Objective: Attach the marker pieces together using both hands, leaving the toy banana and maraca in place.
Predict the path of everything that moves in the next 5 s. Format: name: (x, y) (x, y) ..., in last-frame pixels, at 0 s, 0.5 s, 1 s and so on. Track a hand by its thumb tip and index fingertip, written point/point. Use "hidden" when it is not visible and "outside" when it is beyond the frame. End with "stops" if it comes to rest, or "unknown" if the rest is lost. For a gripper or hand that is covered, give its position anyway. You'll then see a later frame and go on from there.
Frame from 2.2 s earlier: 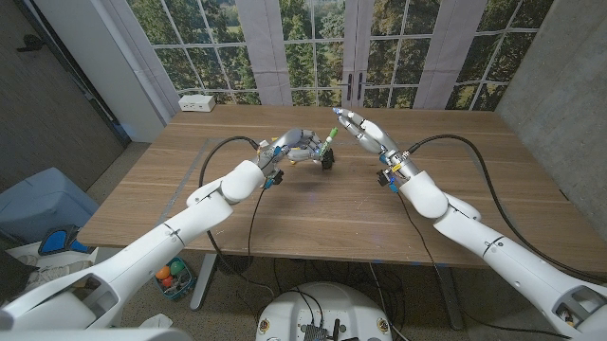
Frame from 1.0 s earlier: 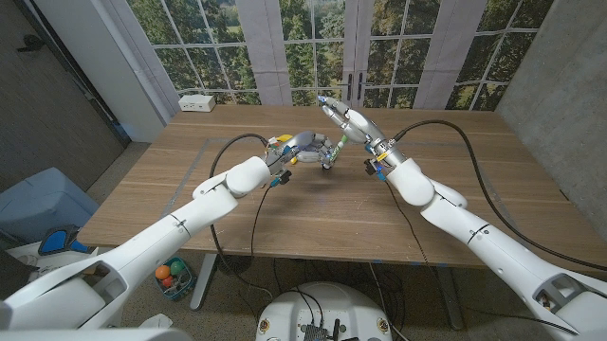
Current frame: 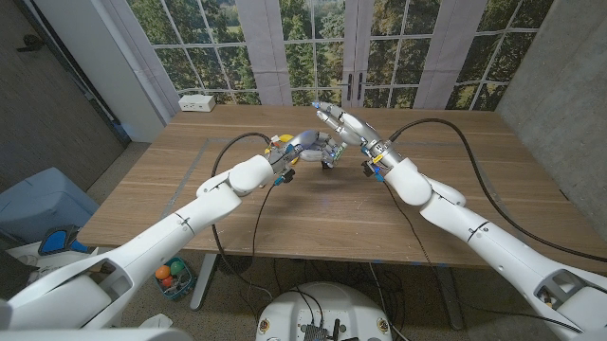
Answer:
green marker: (339, 152) (335, 150) (334, 150) (334, 151) (334, 152) (335, 154) (335, 154) (333, 154) (331, 154) (329, 153) (324, 157)
left robot hand: (334, 153)/(338, 149) (330, 153)/(334, 148) (329, 154)/(333, 148) (329, 154)/(333, 149) (329, 156)/(334, 150) (330, 158)/(335, 153) (330, 158)/(335, 153) (327, 158)/(332, 154) (325, 158)/(330, 154) (322, 158)/(328, 154) (316, 161)/(322, 157)
right robot hand: (318, 113)/(314, 103) (314, 117)/(310, 108) (313, 119)/(309, 110) (312, 120)/(309, 112) (311, 122)/(310, 114) (310, 126)/(312, 117) (311, 127)/(312, 117) (310, 130)/(306, 117) (323, 119)/(318, 106) (336, 108)/(330, 95) (347, 108)/(344, 93)

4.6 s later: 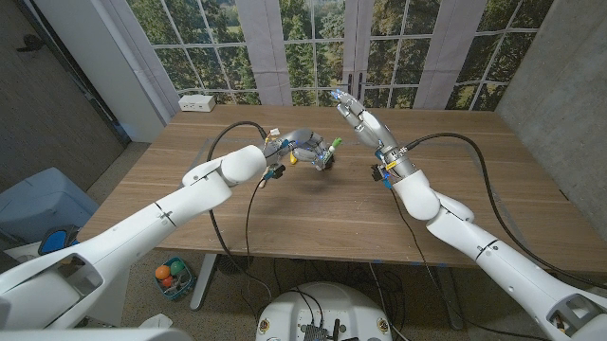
green marker: (329, 152) (323, 158) (316, 163) (311, 169) (306, 176) (302, 181) (300, 180) stops
left robot hand: (322, 158)/(327, 153) (314, 162)/(321, 157) (307, 166)/(314, 161) (302, 171)/(308, 167) (297, 177)/(303, 173) (294, 183)/(300, 177) (293, 185)/(299, 176) (293, 185)/(299, 173) (292, 186)/(299, 170) (294, 165)/(296, 147) (297, 139)/(294, 119)
right robot hand: (339, 106)/(332, 93) (350, 108)/(347, 94) (361, 111)/(361, 94) (371, 111)/(375, 94) (382, 111)/(389, 93) (389, 109)/(398, 92) stops

